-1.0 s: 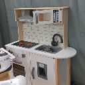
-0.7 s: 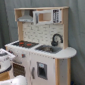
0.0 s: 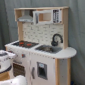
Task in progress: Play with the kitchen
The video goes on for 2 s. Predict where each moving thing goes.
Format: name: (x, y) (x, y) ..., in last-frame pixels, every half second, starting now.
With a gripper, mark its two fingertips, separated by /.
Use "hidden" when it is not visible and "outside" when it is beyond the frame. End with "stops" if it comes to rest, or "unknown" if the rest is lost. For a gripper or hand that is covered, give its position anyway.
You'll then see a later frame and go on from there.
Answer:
gripper: (11, 52)/(11, 52) (11, 52)/(11, 52) (10, 52)/(10, 52) (8, 51)/(13, 52) (7, 52)/(13, 54)

